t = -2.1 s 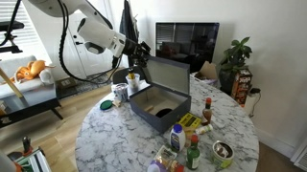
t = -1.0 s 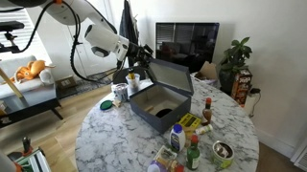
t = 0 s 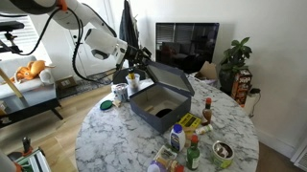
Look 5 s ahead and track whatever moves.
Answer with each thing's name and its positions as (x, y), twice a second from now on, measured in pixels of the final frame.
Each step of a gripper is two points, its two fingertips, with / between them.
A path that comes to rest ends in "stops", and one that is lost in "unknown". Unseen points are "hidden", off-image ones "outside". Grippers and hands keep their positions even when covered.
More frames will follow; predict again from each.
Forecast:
dark grey box lid: (170, 78) (169, 78) (168, 78) (167, 77) (165, 78) (164, 79) (165, 79) (167, 79) (168, 80) (167, 82) (165, 86)
gripper: (154, 64)/(154, 64) (153, 66)/(153, 66) (154, 62)/(154, 62) (153, 63)/(153, 63) (151, 62)/(151, 62) (152, 60)/(152, 60) (152, 57)/(152, 57) (152, 62)/(152, 62) (152, 64)/(152, 64) (149, 71)/(149, 71) (147, 78)/(147, 78)

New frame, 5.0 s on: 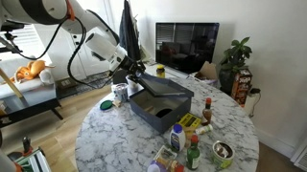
dark grey box lid: (165, 86) (163, 87) (158, 91) (158, 94) (156, 95) (154, 95) (153, 95) (154, 89) (157, 82) (159, 84) (160, 88)
gripper: (147, 78)/(147, 78) (143, 84)/(145, 81) (138, 91)/(146, 83) (138, 93)/(145, 86) (136, 94)/(145, 85) (137, 93)/(143, 88) (139, 88)/(142, 85) (141, 79)/(143, 78) (144, 69)/(145, 69) (148, 69)/(148, 69) (146, 78)/(146, 77)

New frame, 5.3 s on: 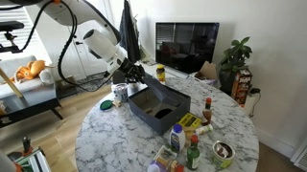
dark grey box lid: (160, 90) (162, 87) (164, 85) (166, 83) (167, 86) (168, 90) (168, 90) (167, 88) (166, 87) (165, 89) (157, 95)
gripper: (144, 83)/(145, 83) (144, 82)/(145, 81) (146, 73)/(147, 73) (148, 77)/(148, 76) (147, 82)/(147, 82) (146, 85)/(147, 84) (148, 80)/(149, 79) (148, 77)/(148, 76) (146, 79)/(147, 78) (145, 83)/(146, 82) (130, 100)/(136, 93)

